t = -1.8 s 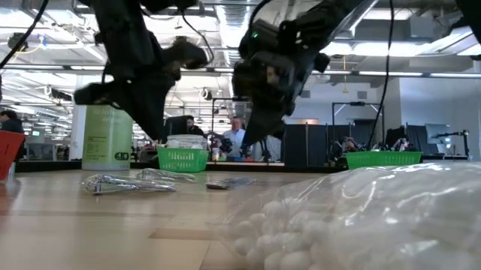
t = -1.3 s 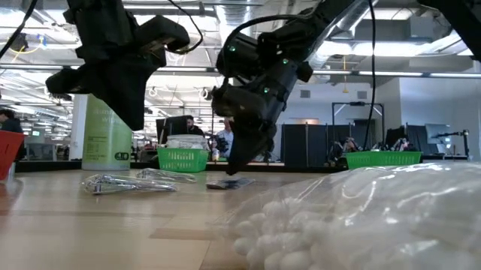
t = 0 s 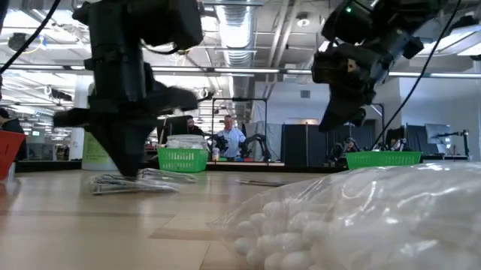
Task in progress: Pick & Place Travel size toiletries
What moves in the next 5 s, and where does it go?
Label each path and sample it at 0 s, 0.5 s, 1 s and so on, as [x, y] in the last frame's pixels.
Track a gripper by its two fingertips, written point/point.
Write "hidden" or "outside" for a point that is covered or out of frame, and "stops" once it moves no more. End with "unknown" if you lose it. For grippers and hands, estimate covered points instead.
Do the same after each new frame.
large plastic-wrapped nail clipper: [133, 184] [141, 186] stops
brown comb: [138, 186] [151, 187] [156, 187] stops
robot's left gripper: [124, 189]/[124, 189] [184, 158]/[184, 158] [192, 132]/[192, 132] [202, 103]/[202, 103] [182, 112]/[182, 112] [169, 123]/[169, 123] [236, 144]/[236, 144] [244, 163]/[244, 163] [244, 175]/[244, 175] [242, 183]/[242, 183] [248, 168]/[248, 168]
robot's right gripper: [319, 132]/[319, 132] [313, 117]/[313, 117] [301, 105]/[301, 105] [286, 76]/[286, 76] [295, 48]/[295, 48] [297, 59]/[297, 59] [287, 116]/[287, 116] [301, 132]/[301, 132] [307, 133]/[307, 134] [309, 135]/[316, 148] [306, 129]/[318, 151]

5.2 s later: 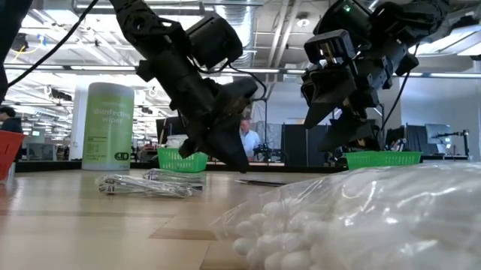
flat clear-wrapped toiletry packet: [262, 183] [271, 182] [276, 182] [278, 181] [279, 178] [276, 160] [280, 103] [276, 63] hidden hidden hidden
robot's left gripper: [246, 173]/[246, 173] [241, 197]/[241, 197] [239, 198]/[239, 198] [238, 200]/[238, 200] [239, 200]/[239, 200] [236, 184]/[236, 184] [242, 89]/[242, 89] [240, 57]/[240, 57] [242, 6]/[242, 6] outside outside
robot's right gripper: [306, 129]/[318, 152] [305, 130]/[318, 153] [295, 154]/[311, 176] [262, 160]/[279, 189] [269, 172]/[280, 187] [283, 164]/[283, 165] [282, 101]/[282, 102] [276, 60]/[276, 60] [254, 5]/[254, 5] outside outside

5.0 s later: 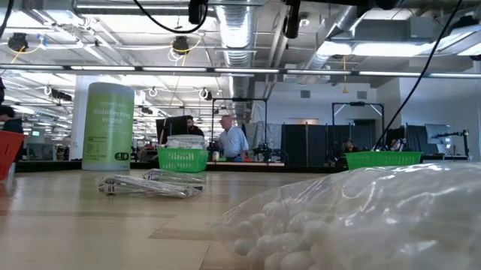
robot's left gripper: outside outside outside outside outside outside outside outside outside [130, 22]/[135, 8] [157, 41]/[163, 31]
robot's right gripper: outside outside outside outside outside outside outside outside outside outside outside/[275, 2]

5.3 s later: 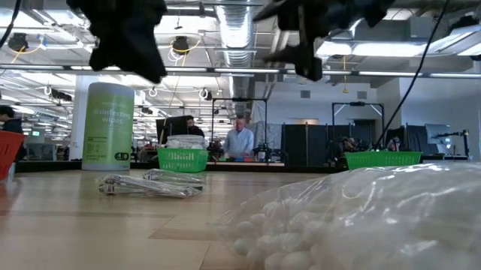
small plastic-wrapped nail clipper: [174, 177] [174, 177] [174, 177] [177, 178] [178, 178] [180, 168] [186, 143] [196, 107] [201, 33] hidden hidden
robot's left gripper: [162, 81]/[167, 75] [166, 122]/[170, 117] [173, 162]/[176, 161] [172, 182]/[176, 183] [172, 183]/[177, 182] [172, 184]/[174, 184] [180, 155]/[181, 153] [194, 113]/[196, 110] [207, 39]/[209, 34] outside outside
robot's right gripper: [254, 19]/[261, 56] [249, 47]/[258, 81] [252, 39]/[260, 77] [253, 39]/[261, 77] [253, 39]/[261, 77] [253, 39]/[261, 77] [253, 39]/[261, 77] [253, 39]/[260, 77] outside/[229, 24] outside/[220, 3] outside/[207, 2]

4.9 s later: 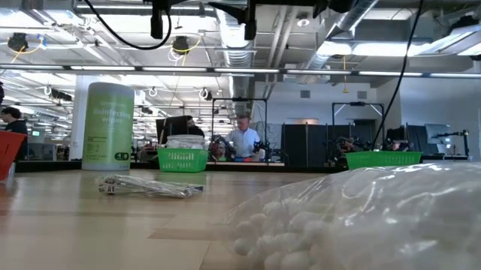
small plastic-wrapped nail clipper: hidden hidden hidden hidden [220, 12] [270, 54] [343, 113] [380, 146] hidden hidden hidden
robot's right gripper: outside/[207, 2] outside/[209, 6] outside/[209, 3] outside [211, 1]/[212, 5] [269, 56]/[271, 59] [334, 110]/[336, 111] [369, 144]/[372, 144] [368, 146]/[371, 146] [371, 160]/[375, 160] [365, 147]/[379, 146]

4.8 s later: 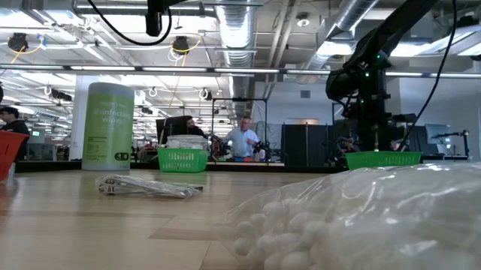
brown comb: [156, 187] [156, 187] [156, 187] [159, 187] [174, 187] [183, 187] [186, 183] [179, 175] stops
robot's left gripper: outside [204, 3]/outside [177, 77]/[177, 76] [155, 167]/[155, 167] [174, 182]/[174, 182] [178, 170]/[178, 170] [171, 183]/[171, 183] [157, 192]/[157, 192] [159, 190]/[159, 190] stops
robot's right gripper: [370, 158]/[379, 157] [355, 128]/[371, 130] [312, 86]/[317, 94] [301, 92]/[301, 92] [285, 80]/[285, 81] [288, 73]/[289, 74] [275, 67]/[277, 80] [233, 92]/[235, 113] [204, 128]/[212, 133] [205, 148]/[212, 149] [203, 160]/[210, 159]

